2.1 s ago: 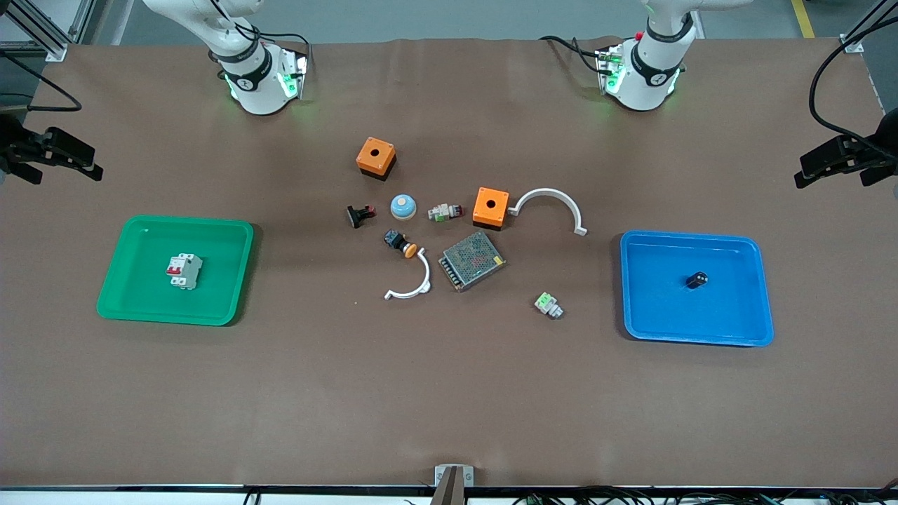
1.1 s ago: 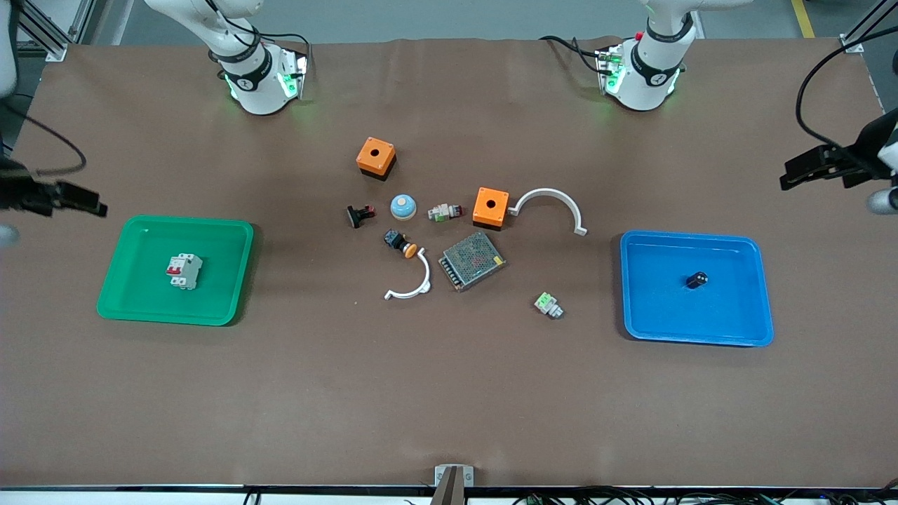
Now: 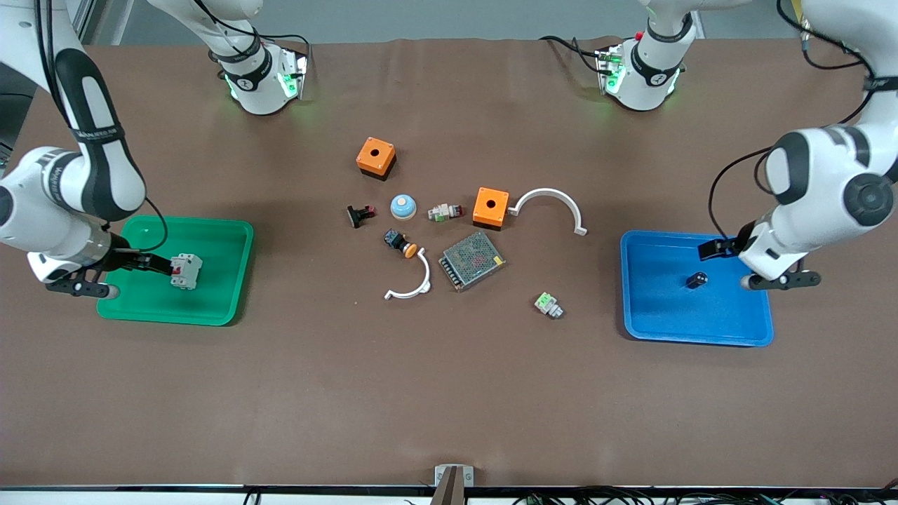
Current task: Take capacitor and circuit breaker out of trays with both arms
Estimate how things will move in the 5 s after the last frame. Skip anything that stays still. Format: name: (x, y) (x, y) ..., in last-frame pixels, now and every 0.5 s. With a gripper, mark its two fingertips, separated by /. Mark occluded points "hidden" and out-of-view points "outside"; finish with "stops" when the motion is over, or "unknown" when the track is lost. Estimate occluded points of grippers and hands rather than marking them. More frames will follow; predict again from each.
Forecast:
white circuit breaker: (184, 271) (184, 271) (184, 271) (184, 269) (253, 270) (318, 271) (348, 272) stops
small black capacitor: (696, 279) (696, 279) (696, 279) (696, 279) (696, 279) (696, 279) (643, 257) (577, 233) (541, 223) stops
robot's left gripper: (703, 257)/(744, 254) (684, 272)/(721, 269) (682, 277)/(718, 274) (685, 279)/(713, 276) (691, 279)/(708, 277) (693, 282)/(707, 281) (650, 262)/(663, 260) (566, 229)/(580, 226) (541, 226)/(554, 223) (540, 228)/(553, 226) (540, 232)/(553, 230)
robot's right gripper: (131, 267)/(167, 272) (155, 273)/(190, 277) (174, 271)/(200, 273) (179, 267)/(193, 268) (237, 270)/(254, 270) (316, 267)/(332, 267) (352, 270)/(367, 270) (351, 271)/(366, 272) (332, 275)/(363, 279) (242, 285)/(284, 284) (137, 262)/(184, 261)

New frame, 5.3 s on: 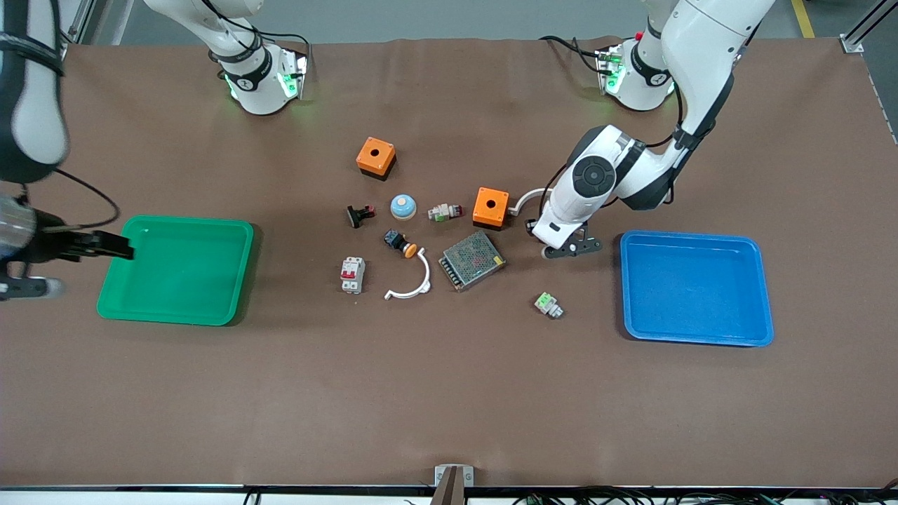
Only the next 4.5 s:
robot's left gripper: (538, 234)/(554, 231) (544, 243)/(581, 236) (594, 237)/(639, 227) (626, 221)/(676, 212) (695, 213)/(748, 208) (739, 212)/(793, 208) (750, 210)/(805, 206) (767, 184)/(824, 179) (776, 181)/(834, 177) (780, 180)/(839, 176)
robot's right gripper: (81, 256)/(130, 254) (53, 249)/(105, 247) (63, 237)/(115, 234) (73, 214)/(126, 209) (69, 202)/(122, 198) (58, 192)/(113, 187) (58, 193)/(113, 188) (57, 196)/(113, 192) (66, 195)/(119, 190) (64, 194)/(117, 190)

